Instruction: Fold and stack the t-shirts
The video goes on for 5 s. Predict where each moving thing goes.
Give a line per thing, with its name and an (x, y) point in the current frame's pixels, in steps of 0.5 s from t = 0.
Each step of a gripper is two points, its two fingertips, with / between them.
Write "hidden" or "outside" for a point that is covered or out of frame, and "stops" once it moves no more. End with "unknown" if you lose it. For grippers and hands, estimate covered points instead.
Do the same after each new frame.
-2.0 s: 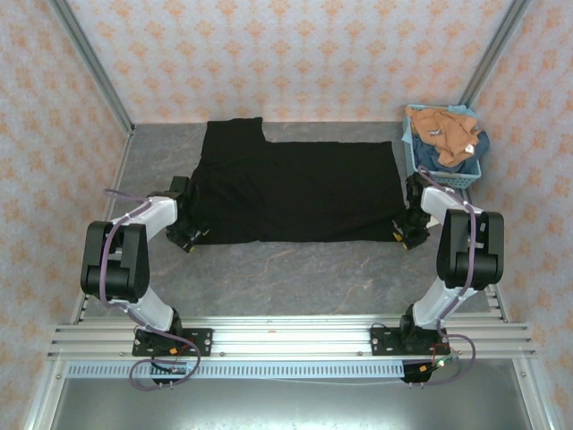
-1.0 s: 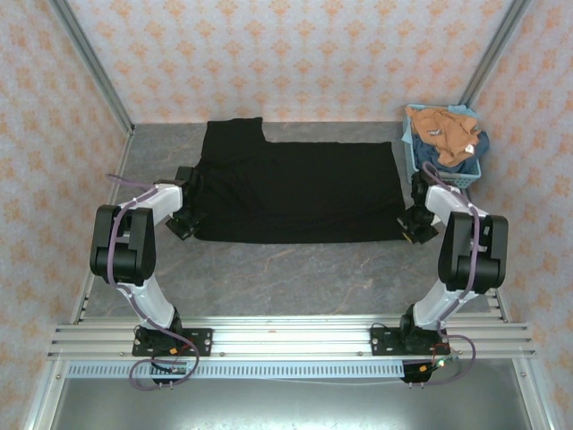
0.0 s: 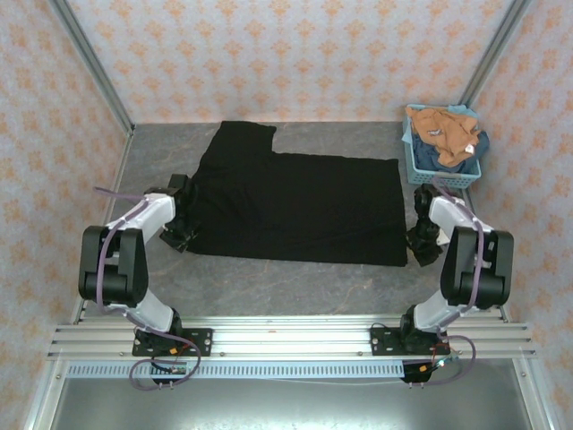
robot's left gripper: (183, 246)/(189, 239) (203, 183)/(214, 172) (234, 190)/(242, 187) (221, 205)/(222, 205) (204, 215)/(214, 208) (213, 206)/(224, 196) (217, 219)/(226, 212) (221, 213)/(221, 213) (240, 178)/(240, 178) (248, 188)/(265, 188) (210, 175)/(219, 172)
robot's right gripper: (417, 257)/(421, 263) (385, 215)/(394, 224) (375, 214)/(383, 223) (374, 213)/(382, 222) (374, 214)/(381, 223) (373, 215)/(380, 223) (373, 215)/(380, 223) (373, 215)/(380, 223) (373, 217)/(380, 224) stops

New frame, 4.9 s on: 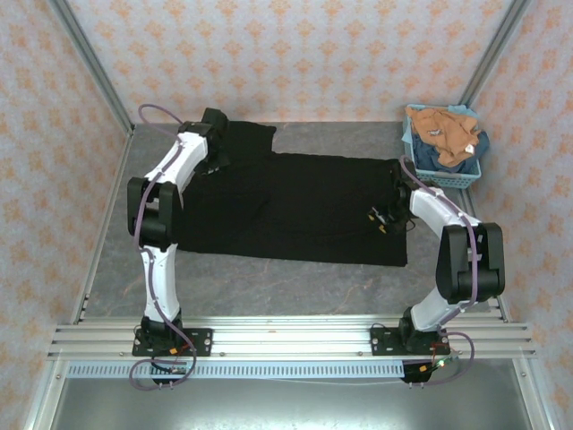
robot's left gripper: (206, 174)/(217, 170) (219, 203)/(223, 202) (225, 223)/(229, 222) (217, 192)/(227, 187) (209, 203)/(221, 198) (208, 202)/(221, 197) (207, 196)/(216, 193) (213, 194)/(215, 193) stops
robot's right gripper: (374, 219)/(381, 226) (375, 220)/(382, 227) (375, 220)/(382, 228) (375, 222)/(381, 229) (366, 211)/(374, 221) (358, 203)/(366, 214) (357, 203)/(365, 215) (357, 205)/(365, 216) stops

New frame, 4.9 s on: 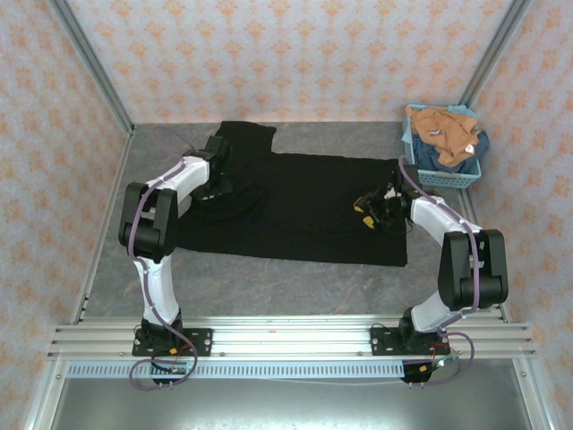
robot's left gripper: (214, 196)/(217, 195) (215, 196)/(215, 196) (212, 185)/(212, 185) (212, 182)/(217, 181) (212, 187)/(220, 185) (205, 190)/(214, 187) (210, 185)/(223, 181) (211, 190)/(218, 188) (215, 191)/(215, 191) (211, 185)/(211, 185) (214, 181)/(215, 181)

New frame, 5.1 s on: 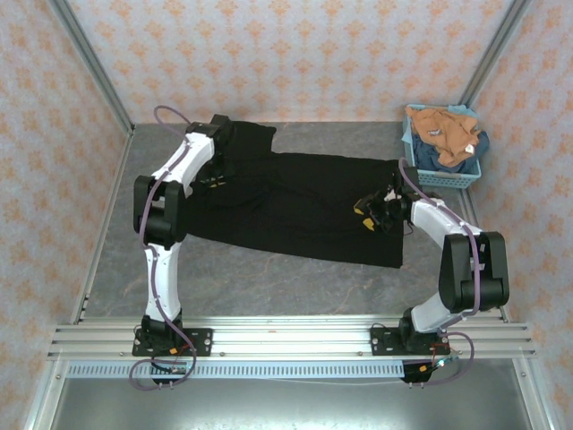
black t-shirt: (289, 196) (289, 196) (288, 205) (288, 212) stops
robot's left gripper: (214, 184)/(217, 183) (182, 210)/(193, 205) (187, 239)/(191, 236) (182, 256)/(191, 248) (202, 215)/(212, 208) (209, 216)/(215, 213) (212, 216)/(212, 216) (206, 204)/(209, 203) (200, 231)/(215, 226) (206, 230)/(218, 226) (212, 225)/(222, 222)
robot's right gripper: (357, 210)/(365, 221) (362, 219)/(368, 226) (370, 238)/(377, 244) (374, 240)/(385, 248) (349, 212)/(361, 221) (347, 212)/(358, 222) stops

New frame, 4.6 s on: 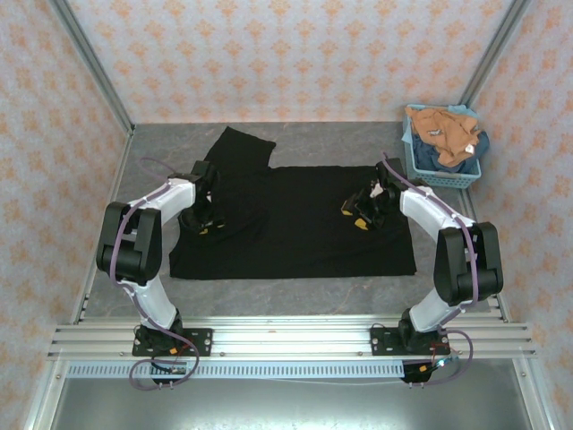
black t-shirt: (289, 214) (289, 214) (289, 214) (289, 214) (289, 214) (289, 214) (288, 213) (286, 209) (263, 214) (263, 218) (263, 222)
robot's left gripper: (207, 229)/(218, 226) (213, 224)/(222, 221) (218, 216)/(218, 216) (214, 197)/(214, 197) (203, 195)/(207, 194) (183, 214)/(203, 207) (201, 237)/(210, 232) (195, 233)/(207, 227) (160, 242)/(179, 229) (195, 159)/(208, 150) (195, 187)/(206, 178)
robot's right gripper: (345, 212)/(356, 222) (346, 213)/(356, 222) (346, 212)/(355, 221) (346, 212)/(355, 221) (346, 213)/(356, 221) (371, 218)/(380, 225) (389, 236)/(397, 243) (398, 236)/(403, 241) (375, 213)/(389, 224) (353, 163)/(363, 170) (353, 181)/(362, 189)

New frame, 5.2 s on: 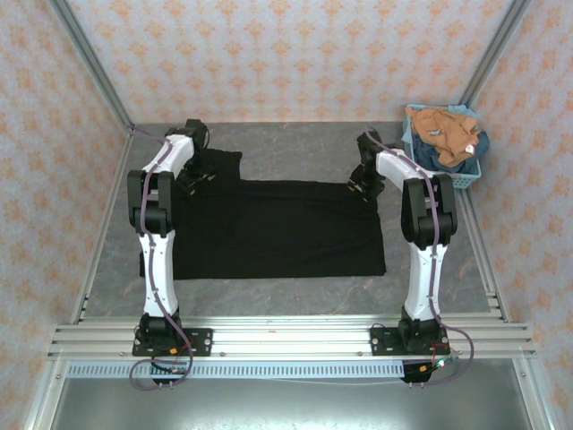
black t-shirt: (263, 223) (263, 223) (263, 223) (263, 223) (263, 223) (263, 224) (263, 219) (264, 206) (264, 210) (267, 227) (266, 228)
robot's left gripper: (191, 191)/(206, 180) (177, 157)/(192, 145) (179, 161)/(191, 148) (182, 164)/(188, 159) (192, 178)/(192, 177) (191, 175)/(191, 175) (192, 169)/(193, 169) (190, 119)/(190, 119) (187, 144)/(187, 144) (162, 206)/(162, 206) (153, 226)/(153, 225)
robot's right gripper: (355, 190)/(364, 197) (352, 165)/(364, 173) (350, 176)/(361, 184) (352, 173)/(364, 181) (362, 166)/(373, 174) (365, 177)/(374, 184) (368, 178)/(368, 178) (365, 149)/(365, 149) (360, 161)/(360, 161) (372, 196)/(372, 196) (376, 210)/(376, 210)

